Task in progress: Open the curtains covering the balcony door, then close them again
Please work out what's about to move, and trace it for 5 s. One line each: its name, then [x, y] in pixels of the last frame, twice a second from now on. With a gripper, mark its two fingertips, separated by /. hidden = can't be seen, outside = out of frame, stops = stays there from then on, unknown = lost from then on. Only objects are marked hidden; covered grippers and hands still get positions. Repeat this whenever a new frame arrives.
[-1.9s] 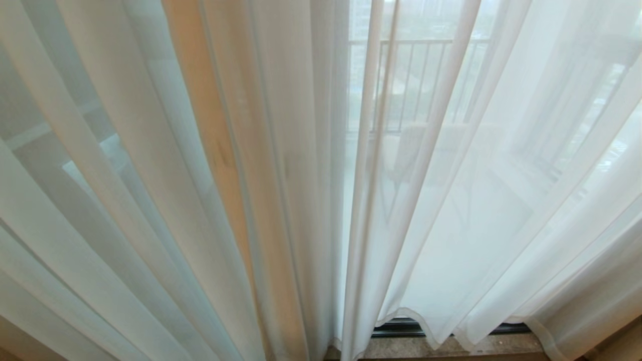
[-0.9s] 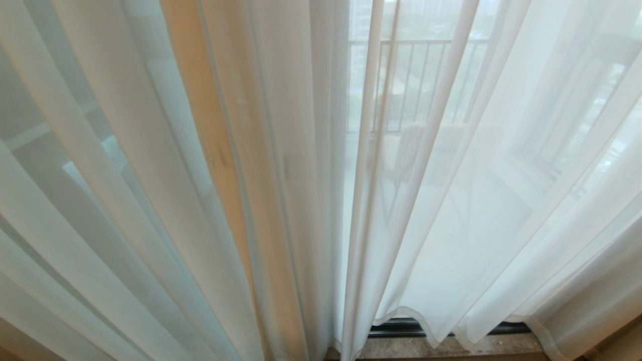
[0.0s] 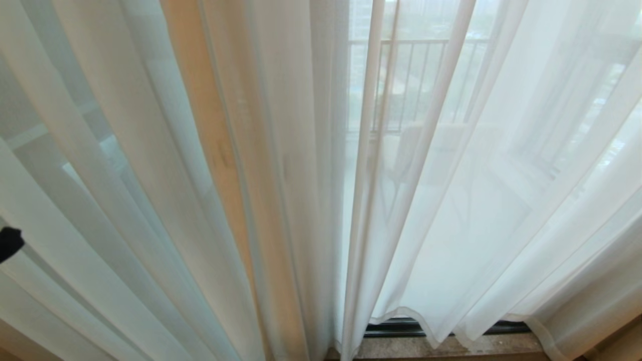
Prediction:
robot's left gripper: [27, 233]/[28, 234] [102, 128]/[103, 128] [175, 87]/[176, 86] [185, 93]/[210, 93] [176, 141]/[222, 152] [182, 136]/[234, 143] [193, 126]/[246, 128] [209, 116]/[261, 114] [218, 117]/[268, 114] [224, 114]/[275, 111] [228, 110]/[278, 107]

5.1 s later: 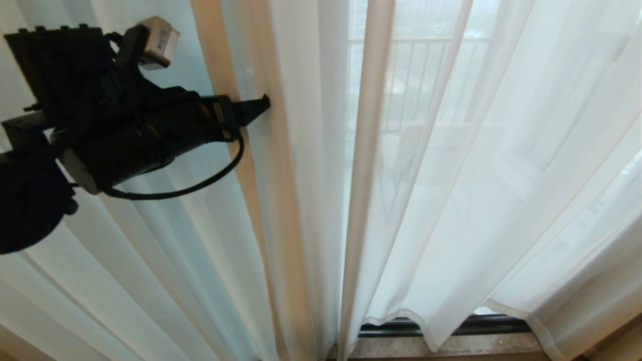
white sheer curtain: [141, 186] [139, 186] [135, 188] [129, 190] [124, 192] [117, 195] stops
robot's left gripper: [231, 102]/[273, 99] [246, 99]/[248, 99] [231, 95]/[233, 95] [207, 93]/[208, 93] [183, 104]/[184, 104] [137, 111]/[139, 111] [123, 119]/[125, 119] [124, 120]/[126, 120] [130, 121]/[131, 120] stops

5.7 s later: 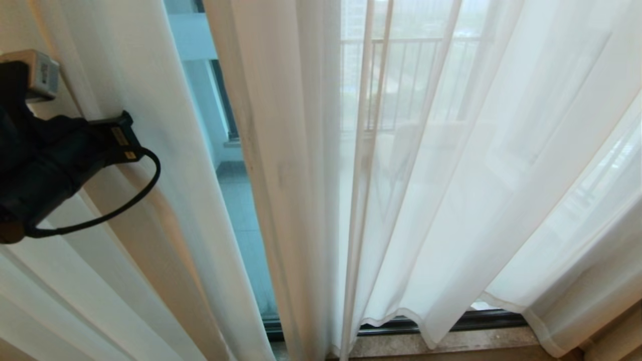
white sheer curtain: [112, 196] [116, 197] [115, 197] [114, 197] [114, 197] [114, 197] [113, 197] [109, 199] [108, 199] [105, 202] [93, 212]
robot's left gripper: [134, 121]/[136, 121] [134, 120]/[136, 120] [134, 121]/[136, 121] [134, 122]/[136, 122] [133, 123]/[135, 123] [133, 124]/[135, 123] [133, 124]/[135, 124] [131, 125]/[133, 125] [131, 122]/[133, 121] [113, 111]/[115, 111] [72, 107]/[74, 107]

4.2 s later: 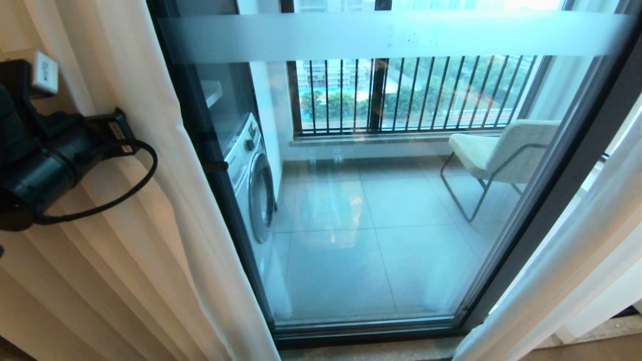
white sheer curtain: [107, 199] [102, 205] [87, 217] [71, 236] [59, 262] [58, 287] [56, 301] [57, 306] [56, 314] stops
robot's left gripper: [128, 119]/[130, 118] [97, 108]/[99, 107] [56, 107]/[58, 106] [9, 104]/[11, 104] outside outside outside outside outside outside outside

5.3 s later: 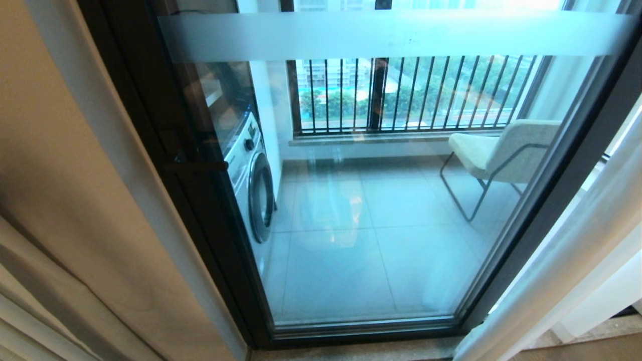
white sheer curtain: [53, 314] [53, 315] [52, 314] [52, 313] [53, 307] [57, 296] [61, 286] stops
robot's left gripper: outside outside outside outside outside outside outside outside outside outside [7, 316]/[10, 315]

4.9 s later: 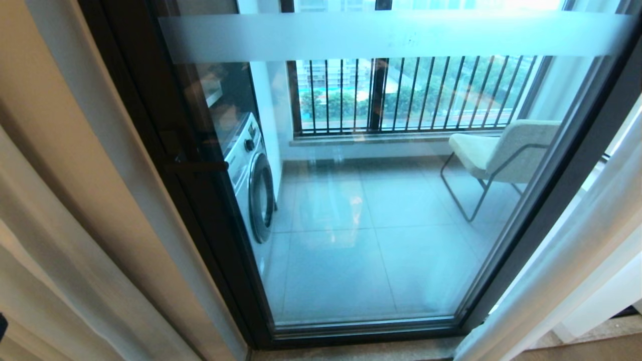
white sheer curtain: [61, 285] [61, 285] [61, 285] [61, 285] [61, 285] [61, 285] [61, 285] [60, 288] [55, 299] [46, 316] [39, 326]
robot's left gripper: [2, 313]/[4, 313] [34, 332]/[36, 332] [53, 360]/[56, 360] outside outside stops

